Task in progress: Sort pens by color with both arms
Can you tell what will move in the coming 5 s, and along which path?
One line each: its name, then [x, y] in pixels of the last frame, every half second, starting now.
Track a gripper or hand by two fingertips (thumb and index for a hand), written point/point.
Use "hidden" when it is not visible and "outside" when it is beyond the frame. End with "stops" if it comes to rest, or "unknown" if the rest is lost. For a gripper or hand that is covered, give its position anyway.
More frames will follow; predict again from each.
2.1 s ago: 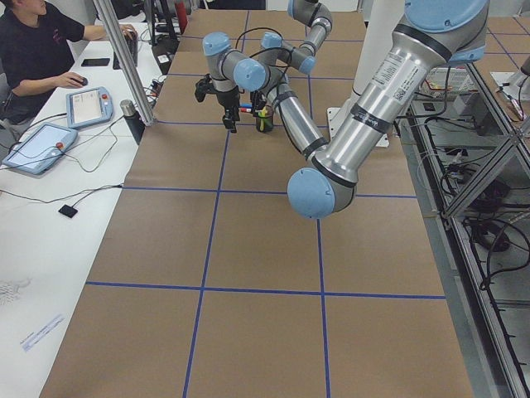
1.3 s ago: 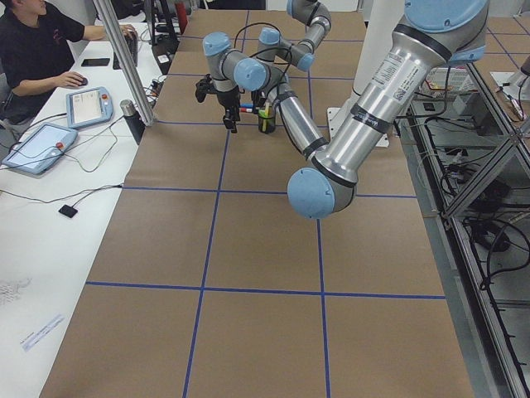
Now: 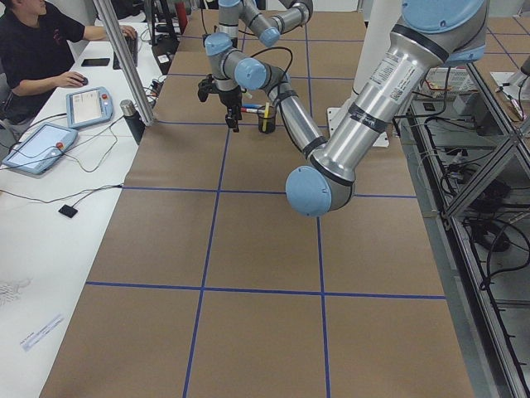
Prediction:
green marker pen: [259, 115] [257, 114] [254, 113] [251, 111] [248, 114] [245, 117] stops
hand on the right: [127, 34]/[135, 36] [120, 39]/[128, 43] [114, 44]/[121, 50] [107, 49]/[113, 57] stops
robot's left gripper: [236, 132]/[239, 121] [238, 131]/[241, 120] [238, 130]/[241, 119] [238, 131]/[241, 119] [238, 131]/[241, 119] [239, 128]/[242, 116] [248, 113]/[248, 103] [250, 112]/[255, 102] [253, 108]/[260, 98] [259, 108]/[265, 98] [259, 107]/[266, 99]
robot's right gripper: [229, 85]/[229, 84] [220, 88]/[221, 87] [224, 96]/[224, 94] [233, 105]/[233, 103] [236, 108]/[236, 106] [227, 101]/[227, 94] [221, 77]/[218, 70] [220, 69]/[216, 63] stops

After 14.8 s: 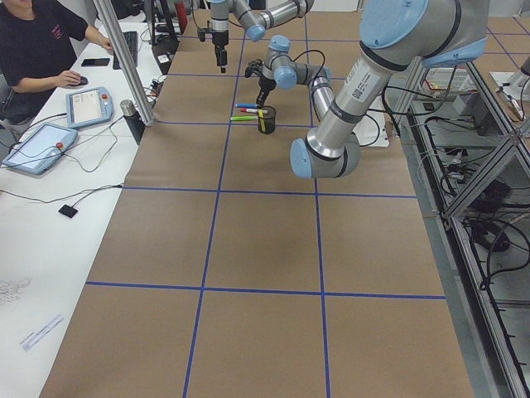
yellow marker pen: [263, 120] [263, 120] [264, 119] [264, 116] [261, 111] [258, 106] [248, 103] [233, 103] [226, 106] [229, 113] [232, 121]
hand on the right: [106, 48]/[113, 54] [106, 48]/[113, 54] [106, 48]/[113, 54] [106, 48]/[113, 54] [106, 48]/[113, 54] [106, 48]/[113, 54] [106, 48]/[113, 54] [106, 48]/[113, 54] [104, 49]/[110, 55] [97, 52]/[104, 57] [91, 55]/[99, 59]
robot's left gripper: [259, 109]/[261, 106] [258, 110]/[260, 107] [257, 109]/[258, 107] [256, 109]/[258, 107] [257, 107]/[258, 105] [252, 98]/[253, 96] [240, 87]/[241, 85] [222, 85]/[223, 83] [216, 95]/[217, 93] [222, 103]/[223, 100] [228, 107]/[229, 105]

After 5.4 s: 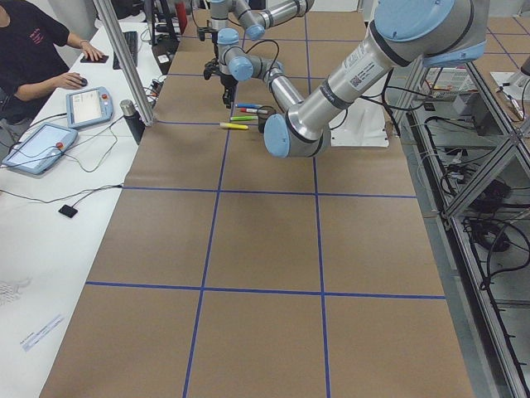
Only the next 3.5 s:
hand on the right: [86, 57]/[94, 61] [93, 51]/[101, 51] [69, 37]/[73, 34] [25, 17]/[21, 11] [23, 17]/[20, 10] [25, 18]/[23, 11] [25, 15]/[21, 7] [24, 12]/[19, 4]
robot's left gripper: [229, 108]/[231, 103] [222, 106]/[226, 95] [194, 110]/[201, 94] [163, 146]/[177, 130] [153, 197]/[171, 177] [181, 223]/[198, 201] [201, 235]/[215, 212] [207, 242]/[220, 216]
robot's right gripper: [223, 73]/[219, 66] [220, 67]/[216, 60] [211, 42]/[208, 35] [211, 25]/[208, 19] [220, 12]/[218, 6] [235, 4]/outside outside [247, 1]/outside

